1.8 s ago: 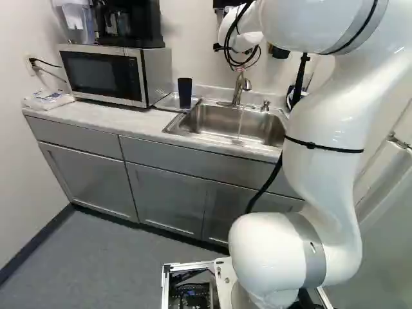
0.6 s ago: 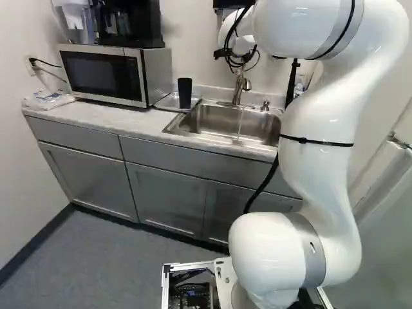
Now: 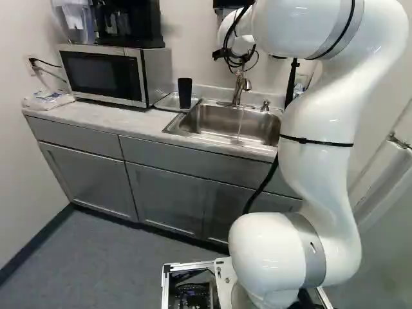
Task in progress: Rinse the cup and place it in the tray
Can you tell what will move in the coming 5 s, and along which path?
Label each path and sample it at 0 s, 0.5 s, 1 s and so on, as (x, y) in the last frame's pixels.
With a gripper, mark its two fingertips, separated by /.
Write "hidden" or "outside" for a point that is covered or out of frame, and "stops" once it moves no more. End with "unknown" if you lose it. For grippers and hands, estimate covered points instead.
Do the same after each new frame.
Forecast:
black gripper with orange fingertips: (214, 60)/(236, 68) (214, 62)/(236, 71) (215, 65)/(237, 73) (214, 66)/(237, 73) (218, 61)/(241, 70) (224, 59)/(248, 68) (229, 59)/(254, 69) (232, 66)/(259, 73) (232, 79)/(264, 82) (232, 88)/(264, 91) (232, 92)/(264, 95)

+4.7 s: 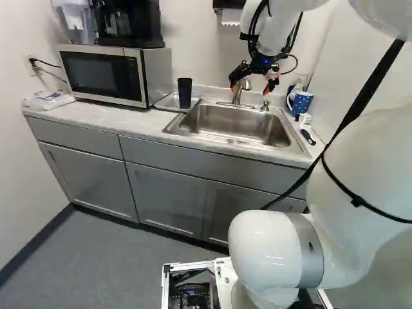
metal faucet handle: (241, 75) (241, 75) (241, 75) (241, 75) (244, 75) (247, 74) (238, 72) (225, 70) (217, 68) (213, 67) (210, 67)

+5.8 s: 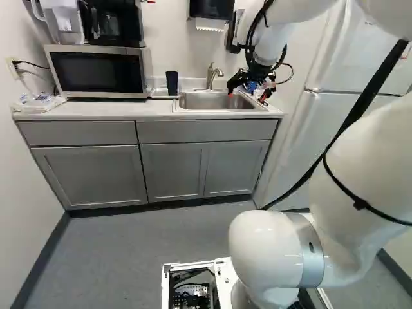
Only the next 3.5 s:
black gripper with orange fingertips: (229, 97)/(261, 102) (226, 101)/(256, 107) (222, 111)/(251, 118) (217, 120)/(246, 135) (213, 128)/(242, 151) (211, 134)/(242, 166) (209, 138)/(244, 177) (209, 141)/(244, 183)

